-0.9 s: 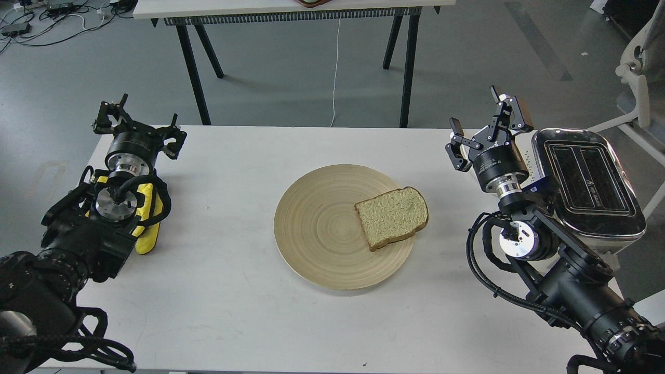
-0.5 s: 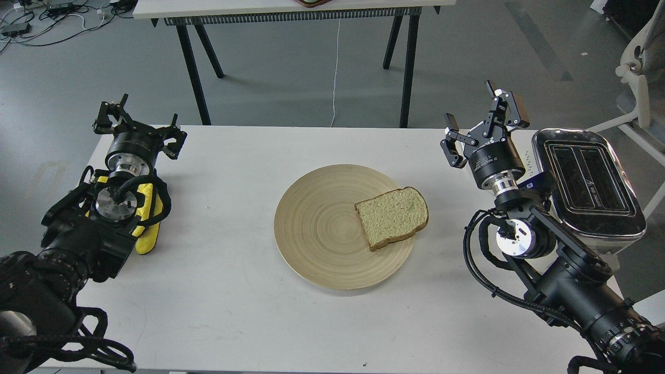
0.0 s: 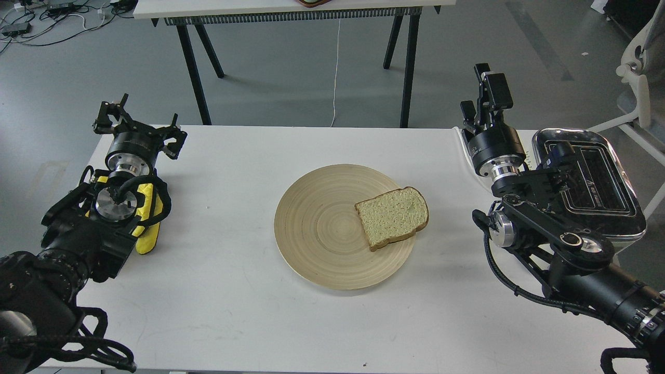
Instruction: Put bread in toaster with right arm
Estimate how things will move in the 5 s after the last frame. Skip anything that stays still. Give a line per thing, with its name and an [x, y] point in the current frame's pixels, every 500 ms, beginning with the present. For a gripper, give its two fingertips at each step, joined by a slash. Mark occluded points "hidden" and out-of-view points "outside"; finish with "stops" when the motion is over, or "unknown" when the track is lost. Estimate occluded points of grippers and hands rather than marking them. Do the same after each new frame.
slice of bread: [392, 217] [392, 217] [392, 217] [391, 216] [391, 214] [390, 211] [417, 167] [551, 127] [586, 162] [607, 155] [618, 157]
robot's right gripper: [481, 66]/[469, 100] [457, 124]/[459, 152] [446, 173]/[453, 198] [424, 193]/[433, 215] [416, 208]/[421, 217] [416, 211]/[416, 212] [428, 183]/[428, 184] [597, 97]/[597, 97] [622, 173]/[622, 174] [645, 145]/[645, 146] [656, 155]/[656, 156]

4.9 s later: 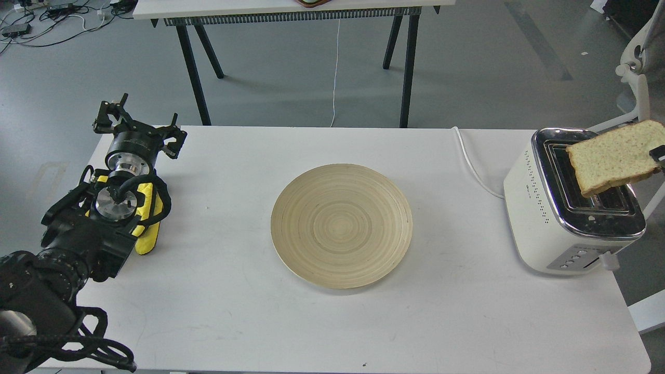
slice of bread: [618, 157] [615, 157] [605, 153] [612, 149] [615, 150] [610, 157] [604, 163] [596, 171] [590, 176] [585, 177] hidden
robot's right gripper: [657, 152]/[657, 153] [653, 161]/[653, 161] [638, 142]/[638, 142] [657, 138]/[658, 138] [651, 138]/[652, 138] [641, 148]/[642, 149] [624, 145]/[645, 156] [617, 129]/[643, 144] [586, 128]/[610, 144] [554, 64]/[560, 92] [518, 71]/[491, 106]

